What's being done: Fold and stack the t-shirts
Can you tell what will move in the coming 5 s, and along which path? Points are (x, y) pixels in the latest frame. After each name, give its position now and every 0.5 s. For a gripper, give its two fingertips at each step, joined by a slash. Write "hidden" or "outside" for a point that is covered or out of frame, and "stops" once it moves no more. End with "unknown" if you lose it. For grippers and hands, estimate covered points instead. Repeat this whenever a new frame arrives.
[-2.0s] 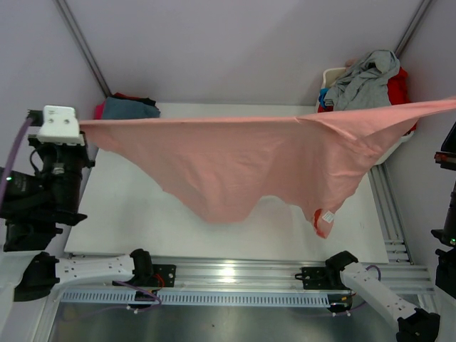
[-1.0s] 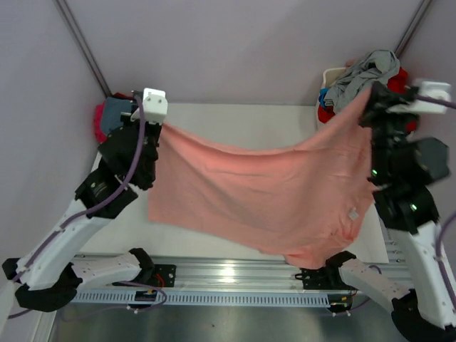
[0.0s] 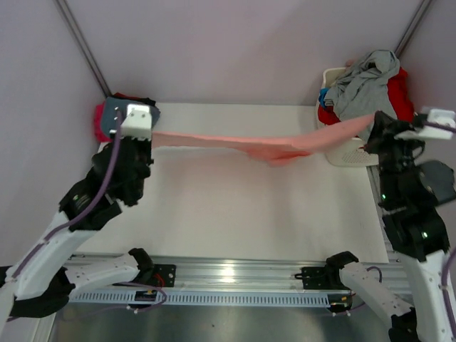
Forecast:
salmon pink t-shirt: (267, 144) (250, 185) (242, 207) (231, 198) (231, 172) (229, 178) (229, 181) stops
robot's left gripper: (139, 131)/(139, 131) (92, 143)/(92, 143) (132, 126)/(132, 126) (176, 132)/(176, 132) (156, 122)/(156, 122) (155, 129)/(155, 129) (151, 136)/(151, 136) (151, 137)/(151, 137) (154, 140)/(154, 140) (150, 143)/(150, 143) (149, 146)/(149, 146)
robot's right gripper: (378, 110)/(378, 110) (439, 123)/(439, 123) (333, 105)/(333, 105) (303, 112)/(303, 112) (305, 110)/(305, 110) (295, 127)/(295, 127) (301, 129)/(301, 129) (301, 147)/(301, 147) (308, 149)/(308, 149) (305, 154)/(319, 155) (304, 159)/(318, 161)

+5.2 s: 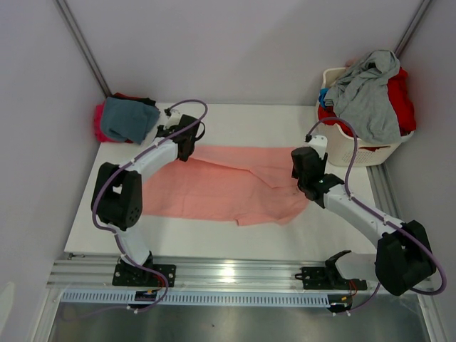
robot's left gripper: (149, 149)/(149, 149) (150, 168)/(150, 168) (145, 174)/(162, 175) (152, 179)/(174, 175) (154, 170)/(168, 157) (156, 172)/(167, 159) (140, 173)/(149, 160) (142, 169)/(151, 158) (144, 160)/(151, 152) (149, 156)/(157, 150) (147, 171)/(156, 165)
robot's right gripper: (301, 167)/(314, 169) (298, 167)/(311, 169) (297, 166)/(310, 168) (295, 166)/(308, 168) (285, 173)/(298, 174) (290, 183)/(304, 184) (296, 188)/(309, 189) (293, 190)/(306, 191) (290, 191)/(303, 192) (286, 183)/(299, 184) (289, 178)/(302, 179)

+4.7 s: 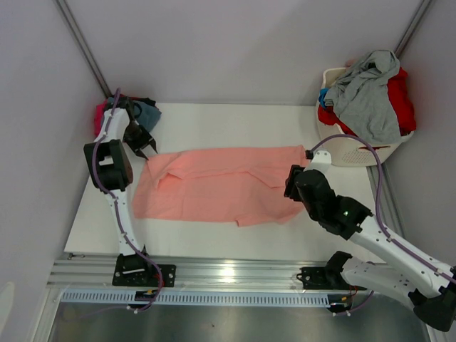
salmon pink t-shirt: (222, 185) (222, 185) (222, 185) (217, 187) (215, 186) (213, 186) (213, 186) (213, 186) (213, 186) (215, 189) (226, 197)
robot's left gripper: (148, 160)/(156, 154) (148, 170)/(154, 165) (151, 167)/(151, 167) (134, 157)/(134, 157) (126, 163)/(141, 153) (145, 179)/(159, 169) (158, 211)/(170, 200) (155, 222)/(166, 211) (154, 224)/(165, 212) (156, 225)/(167, 213) (164, 234)/(176, 224)
robot's right gripper: (287, 180)/(300, 181) (290, 177)/(303, 179) (292, 179)/(305, 180) (289, 180)/(301, 181) (287, 182)/(300, 182) (281, 194)/(294, 195) (283, 213)/(296, 214) (277, 219)/(290, 220) (268, 216)/(276, 217) (277, 209)/(277, 209) (300, 211)/(300, 211)

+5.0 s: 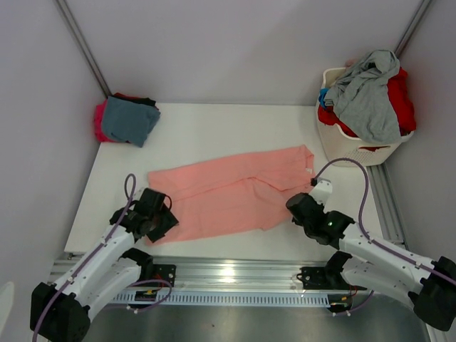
salmon pink t-shirt: (226, 197) (231, 198) (233, 198) (235, 199) (237, 199) (238, 199) (238, 199) (238, 199) (237, 198) (233, 195) (230, 192)
robot's left gripper: (164, 234)/(176, 224) (155, 250)/(168, 239) (153, 250)/(165, 242) (163, 243)/(163, 243) (167, 239)/(167, 239) (168, 225)/(168, 225) (166, 222)/(186, 209) (166, 224)/(187, 212) (166, 224)/(187, 212) (168, 227)/(189, 216) (172, 227)/(192, 217)
robot's right gripper: (300, 211)/(300, 211) (306, 212)/(306, 212) (306, 210)/(306, 210) (306, 207)/(306, 207) (293, 203)/(312, 208) (287, 211)/(306, 216) (286, 228)/(305, 233) (283, 225)/(292, 227) (284, 220)/(284, 220) (283, 187)/(283, 187) (275, 181)/(275, 181)

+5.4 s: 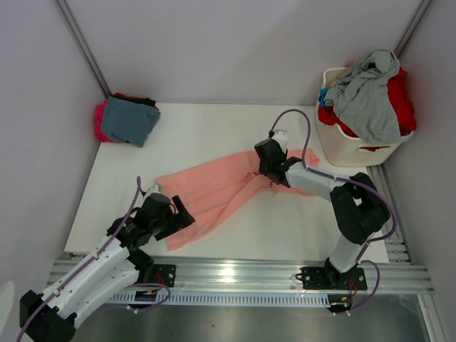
robot's left gripper: (173, 230)/(193, 219) (174, 237)/(192, 227) (167, 246)/(186, 236) (163, 248)/(181, 240) (167, 250)/(180, 244) (176, 245)/(177, 245) (177, 243)/(177, 243) stops
robot's right gripper: (265, 167)/(276, 168) (264, 170)/(279, 170) (273, 189)/(289, 189) (275, 190)/(290, 190) (276, 186)/(291, 187) (279, 184)/(294, 185) (279, 186)/(294, 187) (277, 188)/(289, 188) (276, 190)/(285, 191) (278, 193)/(278, 193) (277, 187)/(277, 187)

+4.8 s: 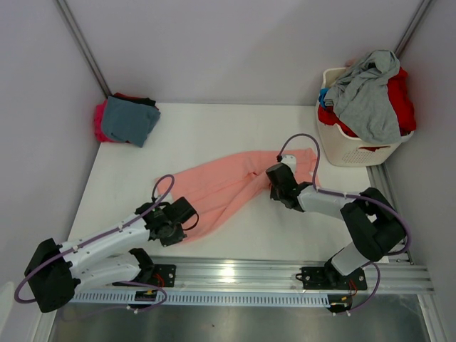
salmon pink t-shirt: (229, 190) (229, 189) (229, 186) (238, 191) (248, 201) (251, 199) (254, 197) (256, 195) stops
robot's left gripper: (177, 240)/(177, 240) (178, 239)/(178, 239) (172, 226)/(172, 226) (162, 226)/(162, 226) (163, 232)/(163, 232) (162, 229)/(162, 229) (157, 208)/(157, 208) (162, 193)/(162, 193) (163, 186)/(163, 186) (155, 192)/(172, 182) (158, 187)/(178, 174)
robot's right gripper: (277, 191)/(277, 191) (278, 180)/(278, 180) (296, 172)/(296, 172) (324, 183)/(324, 183) (333, 200)/(333, 200) (331, 205)/(331, 205) (330, 176)/(330, 176) (331, 165)/(331, 165) (326, 159)/(326, 159) (318, 156)/(329, 161) (316, 152)/(330, 159)

